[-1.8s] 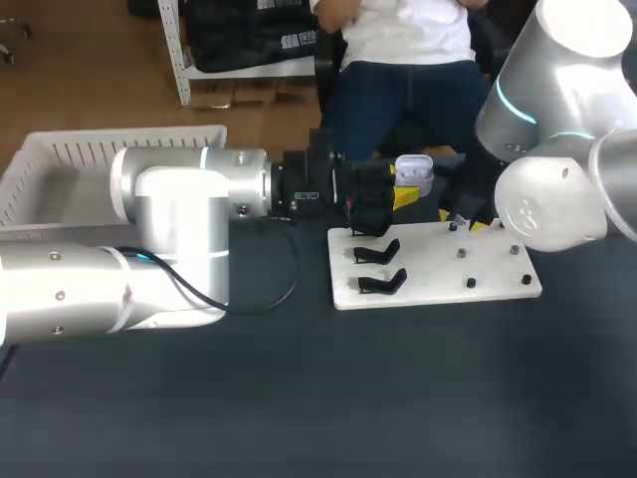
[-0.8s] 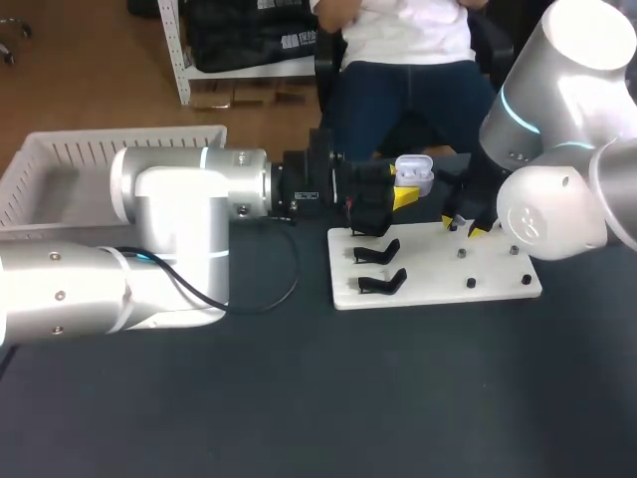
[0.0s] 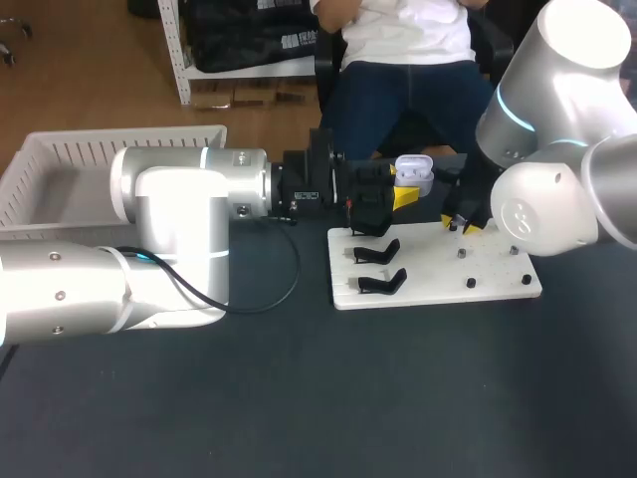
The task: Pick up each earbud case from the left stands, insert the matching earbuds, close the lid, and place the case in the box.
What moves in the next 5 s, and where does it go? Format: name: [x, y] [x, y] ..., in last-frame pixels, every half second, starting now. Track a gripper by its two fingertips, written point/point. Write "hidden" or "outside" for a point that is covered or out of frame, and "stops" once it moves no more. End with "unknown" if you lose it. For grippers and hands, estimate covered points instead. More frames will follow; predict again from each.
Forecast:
lavender earbud: [458, 220] [458, 221] [459, 218] [463, 202] [453, 185] [443, 168] [432, 157] [421, 157] [416, 164] [413, 170] [416, 170]
robot's right gripper: [451, 226]/[466, 232] [452, 225]/[467, 230] [455, 224]/[464, 227] [466, 203]/[476, 206] [475, 183]/[486, 182] [452, 153]/[461, 150] [423, 155]/[432, 152] [415, 153]/[424, 150] [407, 165]/[417, 162] [408, 166]/[418, 163] [412, 167]/[422, 165]

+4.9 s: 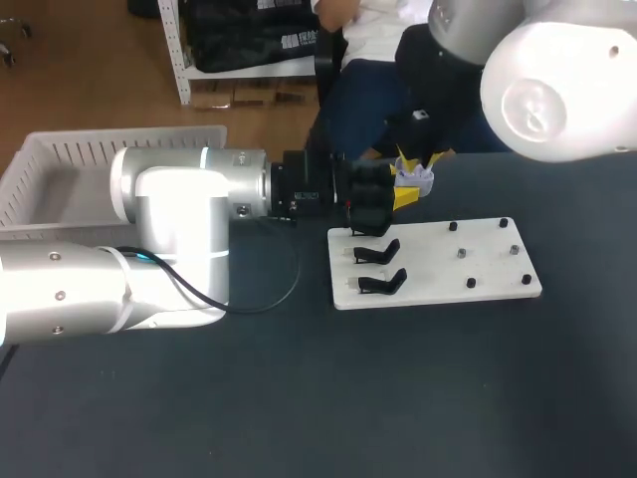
lavender earbud case: [414, 176] [414, 176] [414, 176] [414, 176] [414, 177] [414, 177] [414, 177] [414, 177] [414, 176] [404, 171] [378, 158]
lavender earbud: [417, 170] [412, 170] [411, 171] [412, 172] [411, 173] [410, 173] [409, 173] [409, 173] [408, 172] [398, 167] [372, 153]
robot's right gripper: [413, 167]/[423, 165] [408, 166]/[418, 164] [408, 169]/[418, 167] [408, 171]/[419, 169] [407, 172]/[417, 170] [406, 175]/[416, 172] [405, 175]/[415, 173] [397, 176]/[421, 169] [400, 132]/[427, 129] [405, 152]/[427, 149] [412, 162]/[437, 161]

